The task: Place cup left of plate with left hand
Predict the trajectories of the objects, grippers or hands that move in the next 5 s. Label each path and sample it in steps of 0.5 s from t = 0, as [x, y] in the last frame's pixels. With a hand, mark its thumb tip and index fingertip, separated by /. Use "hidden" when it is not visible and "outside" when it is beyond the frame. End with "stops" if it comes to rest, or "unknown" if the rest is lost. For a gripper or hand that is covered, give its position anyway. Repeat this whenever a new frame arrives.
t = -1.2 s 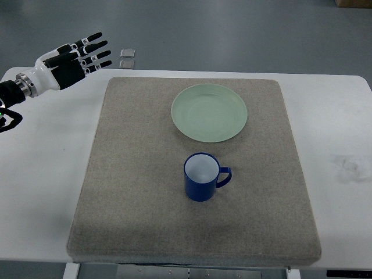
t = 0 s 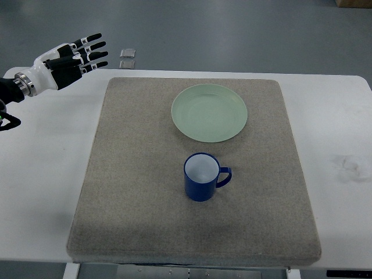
blue mug: [203, 177] [203, 177] [203, 177] [203, 177] [203, 177] [203, 177] [203, 177] [203, 177] [204, 178] [204, 181] [185, 138]
black and white robot hand: [106, 54]/[101, 35] [123, 91]/[125, 64] [140, 129]/[149, 93] [156, 158]/[170, 116] [171, 173]/[187, 130] [186, 188]/[204, 143] [196, 193]/[214, 148] [200, 197]/[219, 151] [202, 195]/[220, 156] [204, 192]/[221, 163] [185, 146]/[199, 115]

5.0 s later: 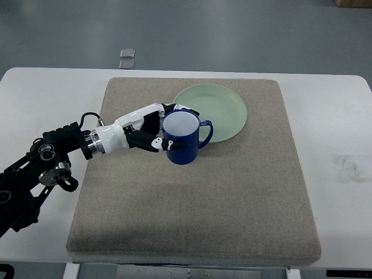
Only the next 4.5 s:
blue mug: [184, 137] [141, 109] [119, 103] [117, 103] [119, 108] stops
black and white robot hand: [184, 145]/[199, 114] [144, 113]/[151, 85] [123, 103]/[124, 79] [124, 106]/[120, 78] [127, 114]/[119, 77] [103, 82]/[94, 43] [81, 44]/[73, 9] [80, 29]/[76, 1] [85, 24]/[86, 3] [90, 19]/[97, 6]

